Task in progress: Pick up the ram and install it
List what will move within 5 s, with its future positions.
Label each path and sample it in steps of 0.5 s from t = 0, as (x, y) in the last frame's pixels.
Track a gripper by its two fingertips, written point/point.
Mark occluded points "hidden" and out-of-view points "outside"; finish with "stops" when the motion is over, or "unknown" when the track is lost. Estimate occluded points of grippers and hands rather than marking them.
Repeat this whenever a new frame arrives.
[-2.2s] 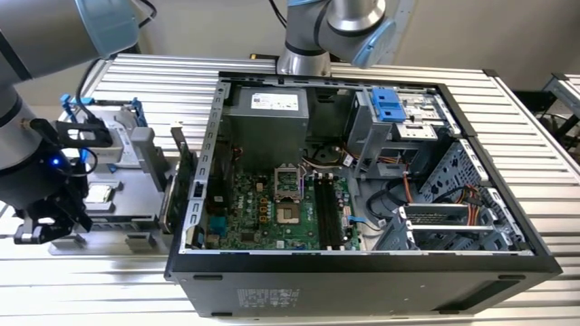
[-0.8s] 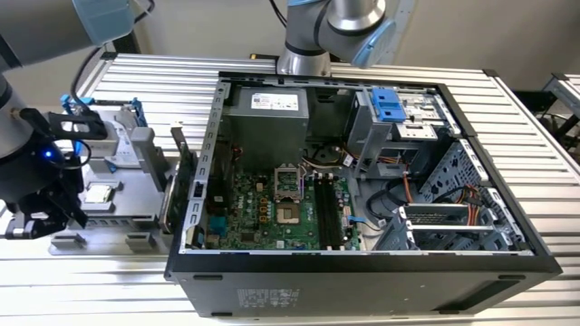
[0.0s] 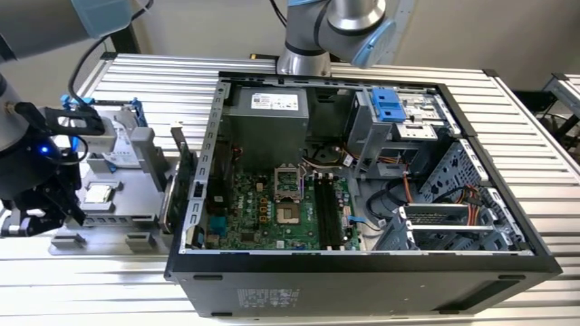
RAM stick: (91, 219) (89, 218) (87, 216) (85, 213) (82, 209) (79, 206) (77, 203) (75, 200) (72, 197) (70, 193) (68, 191)
gripper: (81, 224)/(81, 224) (79, 222)/(79, 222) (76, 220)/(76, 220) (73, 217)/(73, 217) (69, 213)/(69, 213) (65, 209)/(65, 209) (62, 206)/(62, 206) (59, 203)/(59, 203) (57, 201)/(57, 201) (54, 198)/(54, 198) (52, 196)/(52, 196)

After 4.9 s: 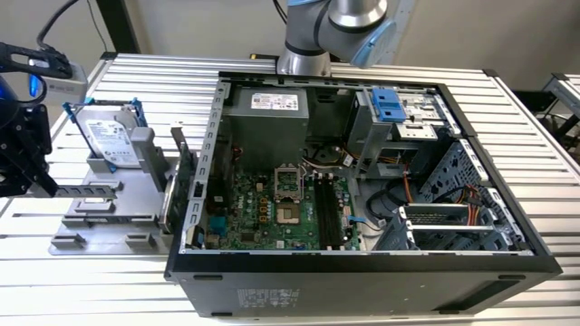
RAM stick: (68, 191) (65, 189) (62, 185) (58, 183) (53, 179) (49, 173) (45, 167) (45, 163) (48, 161) (51, 158) (54, 155)
gripper: (52, 196)/(52, 196) (49, 193)/(49, 193) (46, 190)/(46, 190) (43, 188)/(43, 188) (39, 183)/(39, 183) (34, 179)/(34, 179) (28, 172)/(28, 172) (25, 167)/(25, 167) (19, 160)/(19, 160) (22, 160)/(22, 160) (36, 160)/(36, 160)

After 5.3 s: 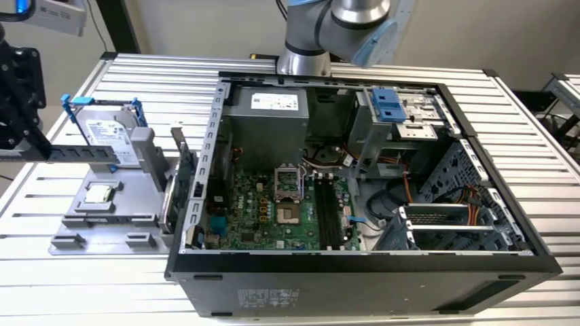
RAM stick: (55, 154) (68, 153) (80, 153) (92, 152) (104, 152) (111, 152) (116, 152) (125, 151) (140, 151) (153, 150) (166, 149)
gripper: (44, 159)/(44, 159) (58, 159)/(58, 159) (73, 158)/(73, 158) (87, 158)/(87, 158) (98, 157)/(98, 157) (105, 157)/(105, 157) (105, 157)/(105, 157) (116, 156)/(116, 156) (131, 156)/(131, 156) (148, 155)/(148, 155) (163, 155)/(163, 155)

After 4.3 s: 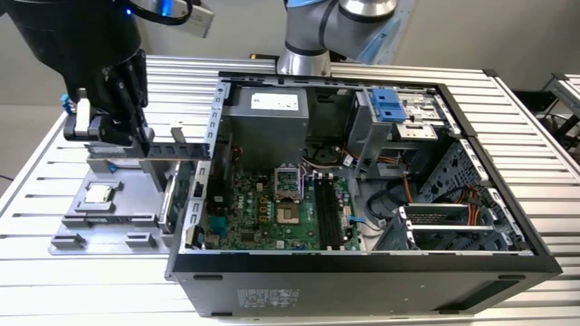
RAM stick: (149, 150) (161, 150) (173, 149) (185, 148) (197, 148) (206, 147) (214, 147) (225, 146) (236, 146) (247, 145) (255, 144)
gripper: (141, 155)/(141, 155) (157, 155)/(157, 155) (170, 154)/(170, 154) (181, 154)/(181, 154) (191, 153)/(191, 153) (199, 152)/(199, 152) (207, 151)/(207, 151) (217, 150)/(217, 150) (229, 150)/(229, 150) (241, 149)/(241, 149) (249, 149)/(249, 149)

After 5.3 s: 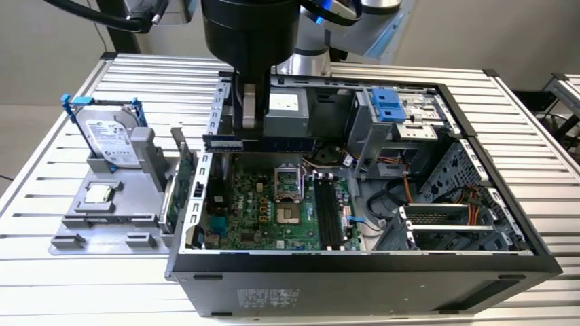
RAM stick: (259, 144) (264, 143) (269, 143) (275, 142) (279, 142) (284, 142) (288, 141) (293, 141) (298, 141) (303, 141) (313, 140)
gripper: (253, 148)/(253, 148) (260, 147)/(260, 147) (264, 147)/(264, 147) (268, 146)/(268, 146) (272, 146)/(272, 146) (276, 146)/(276, 146) (281, 145)/(281, 145) (286, 145)/(286, 145) (290, 145)/(290, 145) (294, 144)/(294, 144) (301, 144)/(301, 144)

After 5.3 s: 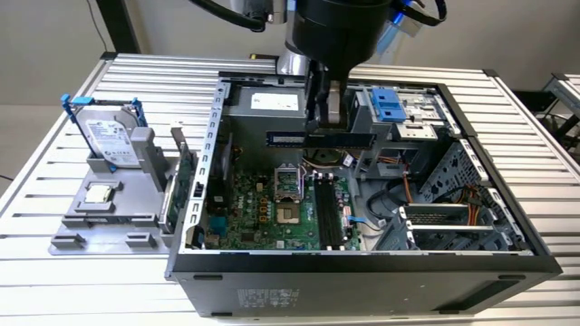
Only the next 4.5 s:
RAM stick: (320, 140) (335, 140) (345, 141) (353, 141) (357, 141) (359, 139) (358, 133) (357, 127) (356, 121) (355, 117)
gripper: (311, 144)/(311, 144) (326, 144)/(326, 144) (337, 144)/(337, 144) (343, 144)/(343, 144) (348, 144)/(348, 144) (351, 145)/(351, 145) (351, 144)/(351, 144) (349, 134)/(349, 134) (346, 123)/(346, 123) (345, 120)/(345, 120)

